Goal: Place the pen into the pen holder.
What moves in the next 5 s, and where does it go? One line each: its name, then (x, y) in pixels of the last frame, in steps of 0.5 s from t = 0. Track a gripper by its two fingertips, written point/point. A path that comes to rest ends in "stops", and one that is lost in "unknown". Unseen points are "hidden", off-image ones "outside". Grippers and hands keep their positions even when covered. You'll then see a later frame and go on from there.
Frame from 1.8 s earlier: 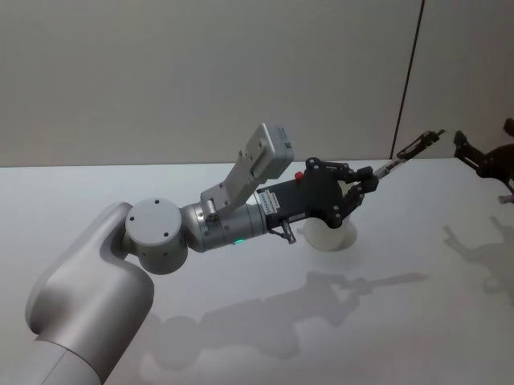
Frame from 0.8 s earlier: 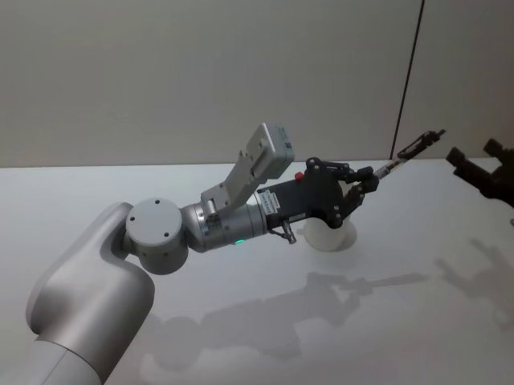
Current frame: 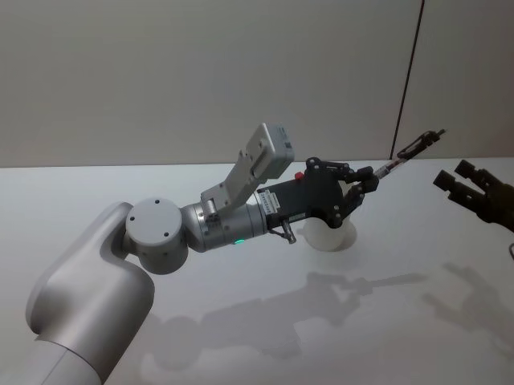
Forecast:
robot's right gripper: (438, 180)/(459, 167) (430, 185)/(444, 172) (421, 180)/(433, 170) (420, 167)/(432, 159) (417, 160)/(431, 154) (410, 157)/(424, 151) (408, 151)/(422, 146) (405, 148)/(417, 143) (408, 144)/(414, 140) (414, 141)/(416, 140) (418, 137)/(419, 136)

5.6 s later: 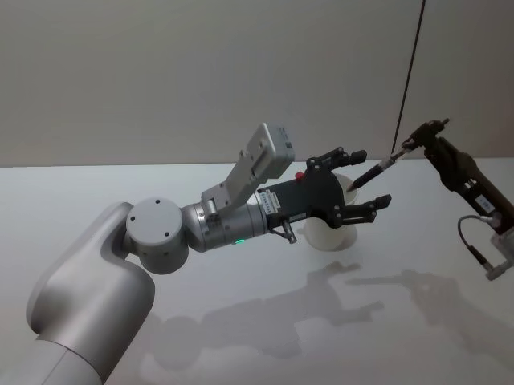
black pen: (398, 155) (406, 145) (414, 136) (401, 130) (382, 130) (366, 139) (358, 148) (353, 154) (350, 158) hidden hidden
robot's right gripper: (418, 132)/(420, 131) (427, 124)/(430, 123) (433, 114)/(436, 113) (414, 107)/(418, 105) (388, 110)/(392, 107) (369, 121)/(374, 118) (361, 129)/(365, 127) (355, 136)/(359, 133) (354, 138)/(358, 136) (347, 141)/(361, 131) (342, 145)/(369, 126)

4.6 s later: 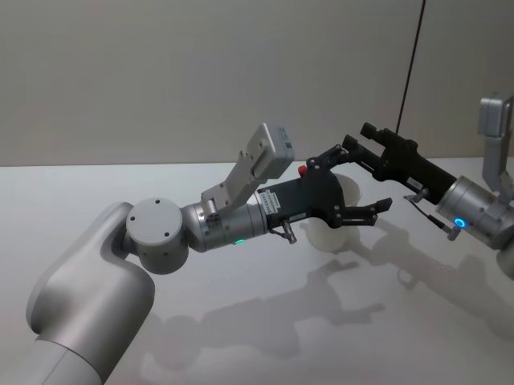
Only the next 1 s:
robot's right gripper: (346, 142)/(362, 130) (342, 145)/(370, 126) (343, 145)/(371, 125)

